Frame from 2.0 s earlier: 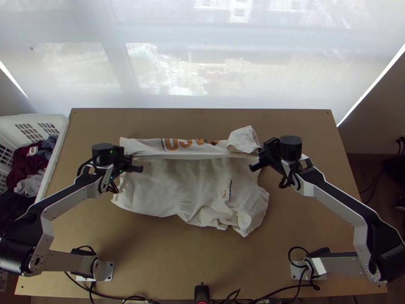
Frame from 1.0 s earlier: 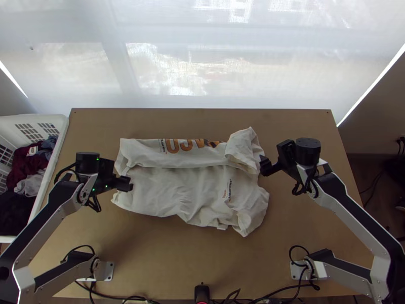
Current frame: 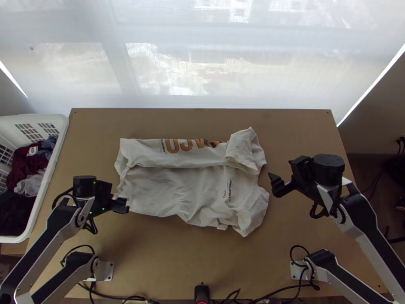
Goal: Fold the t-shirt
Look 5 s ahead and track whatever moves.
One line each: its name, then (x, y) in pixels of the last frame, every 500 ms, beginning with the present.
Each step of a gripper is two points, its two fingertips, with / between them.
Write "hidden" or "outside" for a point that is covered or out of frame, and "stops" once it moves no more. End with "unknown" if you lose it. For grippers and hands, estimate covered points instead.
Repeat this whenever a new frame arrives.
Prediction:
white printed t-shirt: (195, 180) (195, 180) (195, 179) (194, 178) (193, 177) (193, 176) (193, 176) (193, 176) (192, 173) (190, 170) (189, 168)
robot's left gripper: (112, 196)/(127, 201) (120, 199)/(120, 199) (117, 185)/(117, 185) (111, 171)/(111, 171) (103, 161)/(103, 161) (100, 161)/(100, 161) (101, 162)/(101, 162) (101, 161)/(101, 161) (101, 162)/(101, 162) (101, 164)/(101, 164) (104, 167)/(104, 167)
robot's right gripper: (266, 173)/(288, 160) (264, 185)/(285, 170) (255, 206)/(272, 186) (240, 223)/(251, 199) (231, 253)/(236, 226) (227, 252)/(230, 227) (226, 241)/(230, 220) (231, 231)/(232, 228) (231, 214)/(231, 213) (239, 189)/(239, 189) (237, 168)/(237, 168)

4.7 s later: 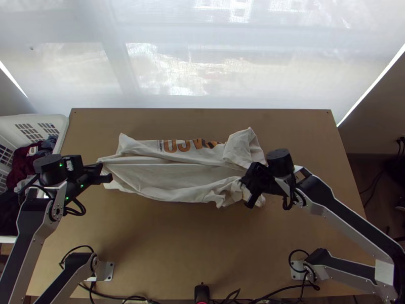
robot's left gripper: (101, 165)/(101, 165) (106, 168)/(106, 168) (108, 168)/(108, 168) (108, 168)/(108, 168) (108, 169)/(108, 169) (108, 170)/(108, 170) (110, 169)/(110, 169) (111, 170)/(111, 170) (109, 177)/(109, 177) (105, 189)/(105, 189) (102, 196)/(102, 196)
robot's right gripper: (239, 180)/(239, 180) (236, 167)/(237, 166) (235, 167)/(248, 153) (233, 198)/(243, 180) (226, 209)/(234, 190) (221, 207)/(229, 190) (225, 196)/(225, 194) (238, 192)/(238, 191) (252, 191)/(252, 190) (263, 202)/(263, 201) (266, 212)/(266, 212)

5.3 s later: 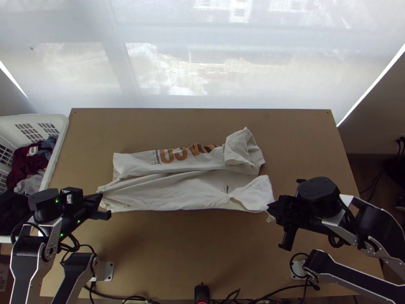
robot's left gripper: (102, 196)/(102, 196) (105, 194)/(105, 194) (119, 186)/(119, 186) (120, 186)/(133, 190) (114, 194)/(127, 198) (109, 190)/(122, 193) (113, 196)/(125, 200) (120, 192)/(131, 196) (126, 194)/(128, 194) (123, 189)/(123, 189) (120, 205)/(120, 205)
robot's right gripper: (264, 210)/(264, 209) (259, 205)/(259, 205) (256, 209)/(256, 208) (255, 209)/(255, 208) (255, 210)/(256, 209) (255, 210)/(255, 209) (253, 209)/(253, 209) stops

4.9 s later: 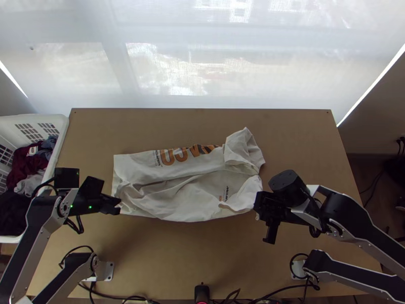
white printed t-shirt: (192, 180) (190, 180) (188, 180) (186, 174) (189, 172) (190, 171) (189, 170) (190, 169) (191, 166) (191, 165) (191, 168)
robot's left gripper: (120, 202)/(120, 202) (110, 205)/(110, 205) (101, 220)/(101, 220) (88, 201)/(88, 201) (98, 174)/(98, 174) (104, 160)/(104, 160) (108, 151)/(108, 151) (106, 150)/(106, 150) (105, 147)/(105, 147) (106, 146)/(106, 146) (112, 150)/(112, 150)
robot's right gripper: (251, 208)/(252, 207) (252, 208)/(253, 207) (255, 203)/(255, 203) (260, 185)/(260, 184) (258, 168)/(259, 167) (254, 152)/(254, 151) (251, 143)/(251, 142) (244, 134)/(244, 133) (239, 121)/(239, 121) (236, 122)/(237, 122) (238, 139)/(239, 138)

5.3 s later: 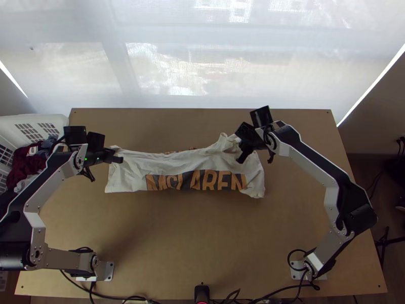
white printed t-shirt: (191, 169) (191, 169) (191, 169) (191, 169) (191, 169) (191, 169) (191, 169) (191, 169) (190, 167) (191, 164) (199, 161)
robot's left gripper: (114, 152)/(114, 152) (113, 157)/(113, 157) (100, 155)/(118, 159) (95, 166)/(115, 170) (100, 167)/(119, 169) (105, 166)/(123, 168) (110, 169)/(128, 170) (121, 171)/(129, 172) (122, 163)/(123, 163) (132, 144)/(133, 144) (155, 134)/(156, 134)
robot's right gripper: (239, 143)/(239, 143) (238, 149)/(239, 148) (232, 144)/(245, 127) (211, 160)/(223, 140) (205, 175)/(214, 155) (205, 175)/(214, 157) (206, 175)/(215, 157) (206, 175)/(215, 157) (205, 175)/(214, 157) (205, 176)/(213, 158) (207, 173)/(217, 155)

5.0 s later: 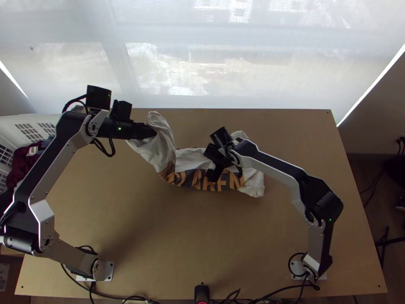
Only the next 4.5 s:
white printed t-shirt: (199, 161) (209, 160) (220, 160) (224, 163) (225, 165) stops
robot's left gripper: (155, 134)/(156, 134) (177, 131)/(178, 131) (210, 131)/(211, 131) (230, 145)/(231, 145) (232, 149)/(241, 153) (196, 133)/(210, 137) (192, 154)/(206, 159) (200, 163)/(213, 169) (198, 166)/(212, 172) (171, 136)/(187, 140)
robot's right gripper: (207, 173)/(217, 155) (224, 151)/(237, 133) (245, 146)/(262, 127) (256, 148)/(275, 130) (260, 155)/(278, 137) (244, 151)/(261, 132) (220, 163)/(233, 145) (229, 181)/(242, 163) (233, 181)/(246, 165) (223, 166)/(237, 147)

